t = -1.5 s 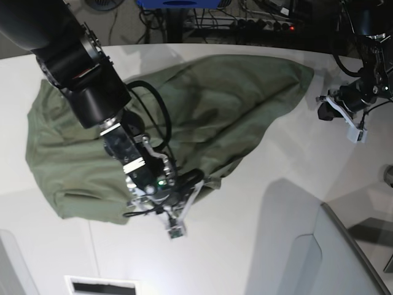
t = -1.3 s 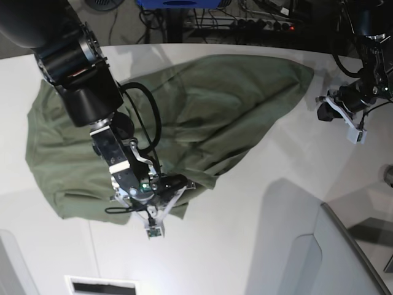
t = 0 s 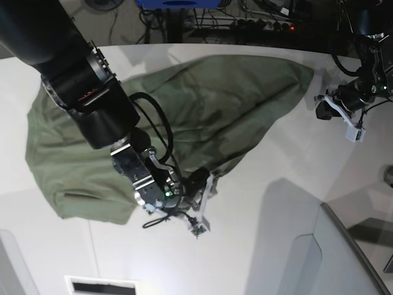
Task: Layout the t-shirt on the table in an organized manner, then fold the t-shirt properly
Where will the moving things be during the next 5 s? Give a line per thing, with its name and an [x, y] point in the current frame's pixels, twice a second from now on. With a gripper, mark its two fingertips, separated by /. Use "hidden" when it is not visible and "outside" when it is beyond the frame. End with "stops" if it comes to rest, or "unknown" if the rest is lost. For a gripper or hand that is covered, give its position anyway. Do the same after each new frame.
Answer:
robot's left gripper: [320, 117]/[319, 117] [319, 117]/[319, 117] [319, 118]/[319, 118] [320, 118]/[320, 118] [322, 121]/[321, 121] [281, 112]/[281, 112] [248, 97]/[248, 96] [266, 83]/[265, 82] [257, 119]/[257, 119] [270, 115]/[270, 115] [283, 113]/[282, 113]
robot's right gripper: [211, 194]/[193, 204] [204, 174]/[187, 183] [200, 181]/[200, 181] [264, 169]/[264, 169] [290, 164]/[275, 179] [221, 182]/[217, 184] [152, 139]/[152, 139] [94, 139]/[93, 139] [90, 147]/[77, 148] [85, 141]/[64, 141] [85, 137]/[75, 137]

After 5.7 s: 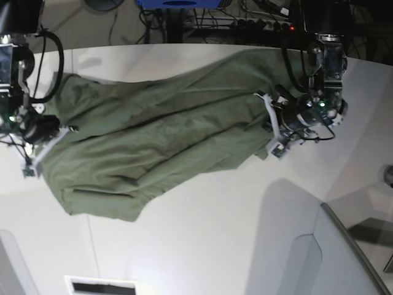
green t-shirt: [161, 129] [161, 128] [161, 127] [161, 127] [161, 127] [161, 127] [160, 119] [160, 119] [162, 121] [167, 129] [168, 134]
robot's left gripper: [264, 126]/[264, 126] [211, 146]/[210, 146] [217, 156]/[217, 155] [274, 180]/[254, 168] [264, 119]/[264, 119] [266, 80]/[265, 80] [260, 71]/[260, 71] [230, 92]/[230, 92] [238, 109]/[238, 109] [244, 172]/[244, 172] [240, 217]/[240, 217]
robot's right gripper: [57, 143]/[56, 143] [76, 79]/[76, 79] [85, 64]/[81, 64] [85, 112]/[66, 113] [162, 103]/[161, 104] [181, 125]/[180, 126] [186, 103]/[185, 104] [191, 84]/[190, 85] [188, 79]/[187, 80] [182, 78]/[181, 79] [167, 77]/[166, 78]

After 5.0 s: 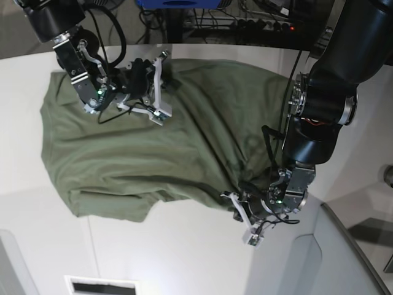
green t-shirt: [168, 134] [167, 128] [167, 126] [167, 124] [167, 124] [168, 124] [168, 124] [168, 124] [168, 124] [171, 124] [187, 120]
robot's left gripper: [240, 217]/[240, 217] [248, 162]/[248, 162] [258, 117]/[258, 117] [255, 122]/[255, 121] [251, 165]/[251, 165] [263, 202]/[263, 202] [237, 213]/[237, 213] [292, 124]/[292, 124] [312, 113]/[312, 113] [287, 138]/[286, 138] [324, 123]/[324, 123]
robot's right gripper: [167, 77]/[166, 78] [166, 103]/[165, 104] [203, 94]/[202, 94] [218, 68]/[217, 69] [216, 62]/[215, 63] [192, 52]/[191, 53] [179, 66]/[178, 67] [192, 104]/[191, 105] [196, 99]/[195, 99] [199, 96]/[198, 97] [193, 116]/[192, 117]

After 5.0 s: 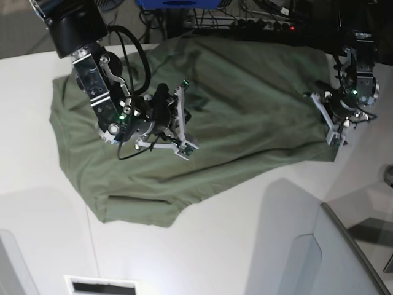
green t-shirt: [187, 120] [187, 120] [187, 120] [187, 120] [187, 122] [189, 122] [189, 122] [191, 122] [187, 123] [178, 125] [174, 127]
robot's left gripper: [324, 123]/[324, 123] [312, 142]/[312, 142] [316, 148]/[315, 148] [314, 147]/[314, 146] [294, 176]/[294, 176] [281, 226]/[281, 226] [294, 157]/[294, 157] [311, 121]/[311, 121] [325, 129]/[325, 129] [326, 145]/[326, 145] [303, 127]/[303, 127]
robot's right gripper: [193, 116]/[192, 117] [191, 107]/[190, 108] [234, 80]/[233, 81] [210, 86]/[209, 87] [211, 85]/[210, 86] [207, 83]/[206, 84] [197, 90]/[197, 91] [171, 146]/[170, 147] [129, 168]/[129, 168] [94, 190]/[93, 190] [79, 186]/[78, 186]

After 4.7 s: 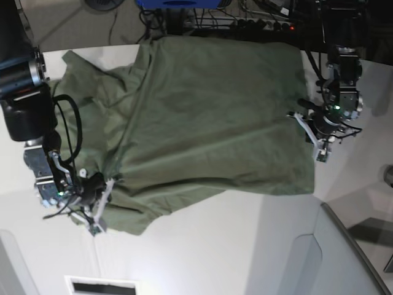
green t-shirt: [175, 125] [174, 128] [173, 130] [171, 141] [171, 141] [170, 143] [169, 155] [167, 167] stops
robot's left gripper: [311, 140]/[311, 140] [305, 133]/[305, 133] [294, 170]/[294, 170] [284, 194]/[284, 194] [284, 187]/[284, 187] [284, 118]/[283, 118] [289, 138]/[289, 138] [281, 167]/[281, 167] [307, 166]/[307, 166] [303, 133]/[303, 133] [303, 133]/[303, 133]
robot's right gripper: [111, 198]/[110, 198] [81, 168]/[80, 169] [67, 170]/[67, 170] [58, 191]/[57, 191] [51, 193]/[50, 193] [55, 141]/[54, 141] [56, 139]/[55, 139] [56, 163]/[55, 163] [61, 159]/[32, 160] [82, 135]/[56, 133] [90, 124]/[65, 121]

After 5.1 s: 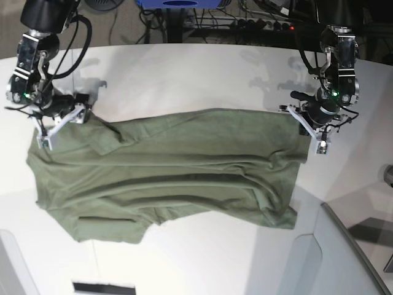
green t-shirt: [166, 169] [165, 168] [162, 161] [161, 159] [161, 159] [159, 159] [160, 157] stops
robot's left gripper: [304, 133]/[304, 133] [306, 134]/[306, 134] [305, 132]/[305, 132] [305, 132]/[305, 132] [286, 140]/[285, 140] [290, 135]/[290, 135] [292, 139]/[291, 139] [291, 139]/[291, 139] [292, 140]/[292, 140] [294, 141]/[293, 141] [304, 140]/[304, 140]
robot's right gripper: [89, 123]/[66, 120] [67, 116]/[66, 116] [81, 79]/[79, 79] [89, 85]/[69, 84] [57, 131]/[57, 131] [43, 125]/[43, 125] [86, 126]/[71, 129] [108, 112]/[92, 116] [109, 110]/[108, 110] [119, 85]/[118, 85] [123, 92]/[106, 96]

